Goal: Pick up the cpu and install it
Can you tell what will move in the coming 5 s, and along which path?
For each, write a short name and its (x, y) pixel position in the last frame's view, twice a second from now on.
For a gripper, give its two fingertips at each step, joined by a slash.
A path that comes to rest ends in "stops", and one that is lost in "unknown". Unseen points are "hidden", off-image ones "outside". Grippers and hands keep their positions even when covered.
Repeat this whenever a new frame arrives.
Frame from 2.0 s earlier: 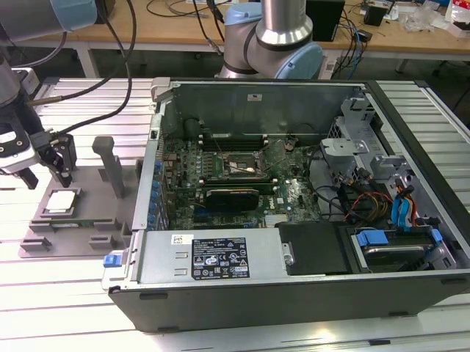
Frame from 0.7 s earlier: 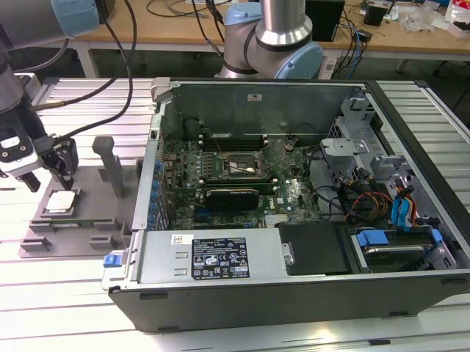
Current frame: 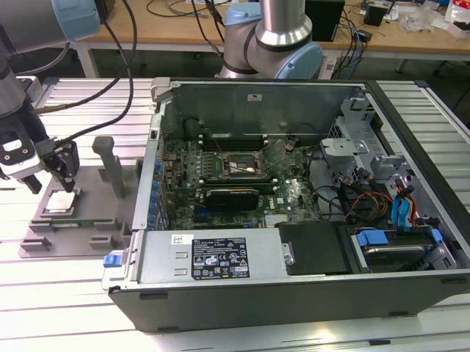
gripper: (74, 191)/(44, 193) (75, 193)/(46, 194) (76, 195)/(47, 197) (77, 197)/(48, 199) (78, 198)/(49, 201) (79, 200)/(50, 203) (80, 202)/(52, 205) stops

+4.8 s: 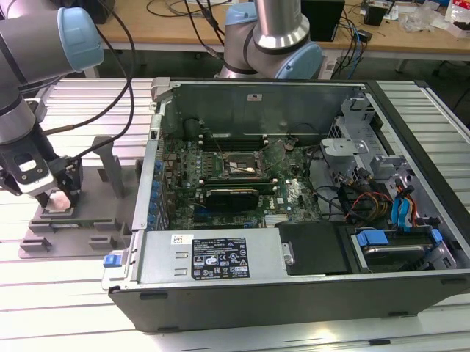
silver square CPU: (60, 201) (60, 201) (59, 201) (59, 200) (58, 200) (58, 199) (58, 199) (57, 198) (56, 197) (55, 196) (53, 193)

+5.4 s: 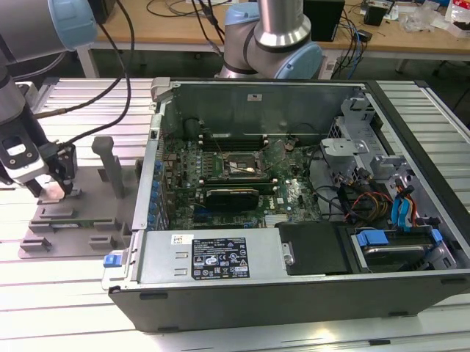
silver square CPU: (52, 191) (50, 189) (49, 187) (47, 185) (45, 182) (43, 180) (41, 177) (38, 173) (35, 170) (33, 166) (30, 163)
gripper: (72, 194)/(47, 196) (70, 191)/(45, 194) (69, 189)/(43, 192) (67, 187)/(41, 189) (66, 184)/(40, 187) (65, 182)/(38, 185) (63, 178)/(35, 181) (61, 176)/(33, 178) (58, 171)/(30, 174) (56, 168)/(28, 171) (54, 165)/(25, 168)

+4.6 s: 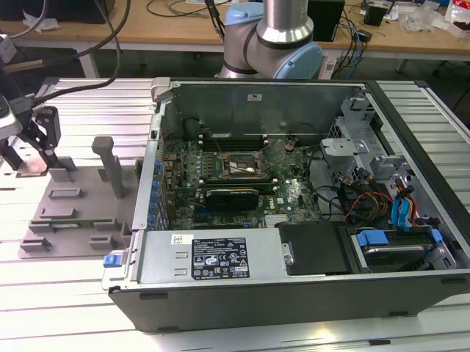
silver square CPU: (32, 166) (29, 162) (27, 158) (24, 154) (21, 149) (16, 143) (13, 138) (10, 134) (8, 129) (5, 122) (3, 115)
gripper: (56, 168)/(27, 170) (53, 164)/(25, 167) (51, 160)/(22, 163) (48, 156)/(19, 159) (46, 152)/(16, 155) (42, 146)/(11, 149) (40, 143)/(9, 146) (38, 140)/(7, 143) (36, 136)/(4, 139) (33, 131)/(0, 134) (28, 123)/outside

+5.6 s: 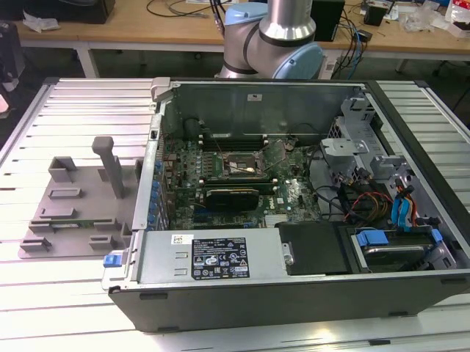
silver square CPU: (0, 106) (0, 106) (0, 105) (7, 105) (16, 105) (25, 105) (34, 105) (43, 105) (68, 105) (89, 106) (96, 106)
gripper: (21, 112)/outside (20, 111)/outside (20, 111)/outside (27, 111)/outside (39, 110)/(4, 113) (51, 110)/(16, 113) (60, 110)/(25, 113) (69, 110)/(35, 113) (76, 110)/(42, 113) (112, 111)/(79, 113) (120, 111)/(86, 113)

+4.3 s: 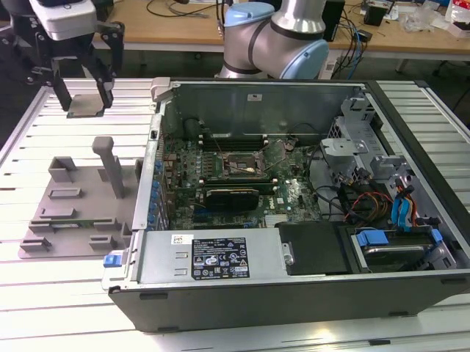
silver square CPU: (86, 106) (93, 106) (101, 106) (114, 106) (129, 106) (145, 106) (157, 105) (169, 104) (183, 104) (199, 103) (211, 101)
gripper: (92, 110)/(58, 113) (116, 111)/(82, 113) (124, 111)/(91, 113) (133, 111)/(100, 114) (146, 111)/(113, 114) (161, 111)/(129, 113) (176, 110)/(145, 112) (184, 109)/(153, 112) (195, 109)/(165, 111) (213, 108)/(183, 110) (225, 106)/(196, 108)

